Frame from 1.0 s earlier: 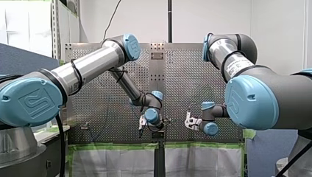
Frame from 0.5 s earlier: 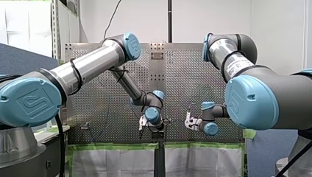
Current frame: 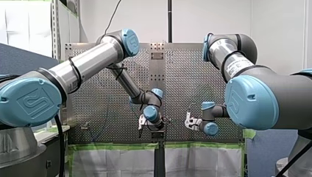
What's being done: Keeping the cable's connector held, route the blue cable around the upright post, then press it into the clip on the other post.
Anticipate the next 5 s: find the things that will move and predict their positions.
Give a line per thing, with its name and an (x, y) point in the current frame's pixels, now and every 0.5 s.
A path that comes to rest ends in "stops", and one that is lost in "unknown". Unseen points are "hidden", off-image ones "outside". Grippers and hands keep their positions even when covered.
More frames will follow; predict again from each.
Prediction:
robot's left gripper: (162, 125) (163, 123) (164, 122) (166, 122) (167, 122) (167, 122) (167, 120) (165, 112) (160, 103) (156, 96) (151, 93)

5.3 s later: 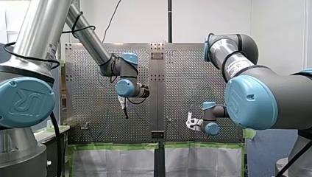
robot's left gripper: (148, 91) (142, 89) (136, 87) (130, 95) stops
robot's right gripper: (196, 122) (199, 123) (204, 117) (206, 107) (206, 99) stops

